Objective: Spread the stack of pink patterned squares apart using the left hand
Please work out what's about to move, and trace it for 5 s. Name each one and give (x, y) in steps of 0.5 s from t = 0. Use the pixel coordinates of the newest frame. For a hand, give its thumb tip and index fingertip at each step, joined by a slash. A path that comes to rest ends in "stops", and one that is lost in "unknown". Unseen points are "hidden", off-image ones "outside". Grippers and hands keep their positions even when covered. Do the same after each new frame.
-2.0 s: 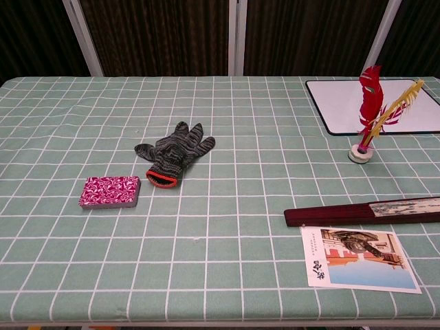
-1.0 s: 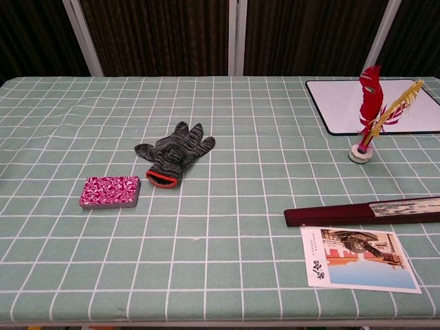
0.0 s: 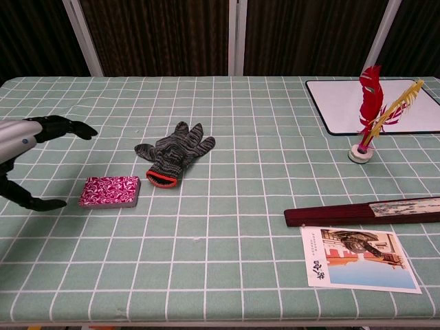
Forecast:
pink patterned card stack: (111, 190) (111, 190) (111, 190) (111, 190) (111, 190) (111, 190) (111, 190) (112, 189) (111, 184) (91, 153) (71, 148)
left robot hand: (66, 204)/(91, 138) (92, 209)/(112, 157) (104, 211)/(120, 165) (107, 212)/(119, 170) (108, 209)/(118, 171) (108, 207)/(114, 175) (108, 206)/(111, 177) (110, 205)/(111, 177) (109, 199)/(109, 172) (91, 169)/(89, 143) (72, 162)/(68, 138)

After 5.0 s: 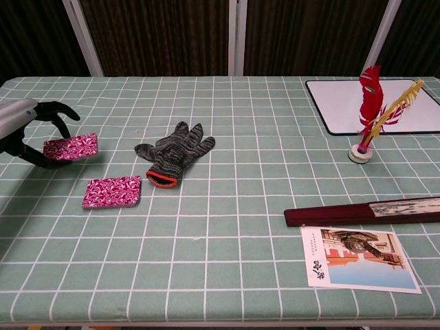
pink patterned card stack: (71, 148) (85, 155) stops
pink patterned card stack: (112, 192) (112, 192) (112, 192) (112, 192) (112, 192) (113, 192) (113, 191) (109, 188) (87, 179) (29, 193) (35, 201)
left robot hand: (72, 162)/(68, 138) (78, 165)/(82, 127) (95, 191)/(104, 153) (103, 206)/(111, 169) (106, 209)/(111, 176) (110, 209)/(111, 178) (111, 207)/(108, 180) (106, 205)/(104, 176) (85, 196)/(82, 166) (21, 213)/(21, 181) (28, 220)/(31, 188)

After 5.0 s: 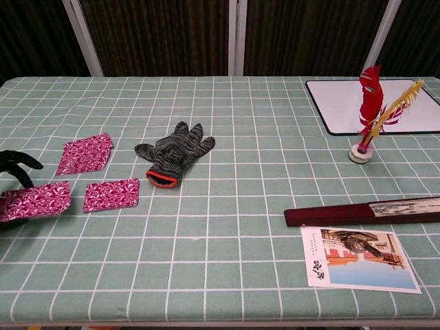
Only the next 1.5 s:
pink patterned card stack: (35, 201) (41, 210) stops
left robot hand: (28, 220)/(31, 188) (12, 214)/(21, 173) outside outside

